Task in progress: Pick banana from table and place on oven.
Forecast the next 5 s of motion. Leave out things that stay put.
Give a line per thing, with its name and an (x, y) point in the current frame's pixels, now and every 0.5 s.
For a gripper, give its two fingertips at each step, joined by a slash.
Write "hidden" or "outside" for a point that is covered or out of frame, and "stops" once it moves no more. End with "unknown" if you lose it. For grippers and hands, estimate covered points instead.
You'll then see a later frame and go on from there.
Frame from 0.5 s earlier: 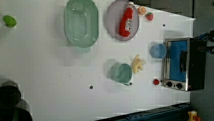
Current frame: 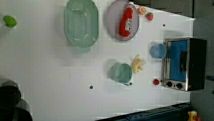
peeled plush banana: (138, 64) (138, 64) (138, 64) (138, 64) (138, 64) (138, 63) (138, 63) (166, 58) (196, 53) (210, 51) (208, 57)
robot gripper: (206, 78)/(212, 93) (183, 70)/(190, 83) (160, 62)/(168, 73) (146, 59)/(155, 69) (136, 60)/(144, 70) (133, 63)/(140, 70) (132, 66)/(138, 70) (160, 61)/(164, 64) (190, 56)/(193, 58) (203, 54)/(206, 55) (202, 58)/(205, 59)

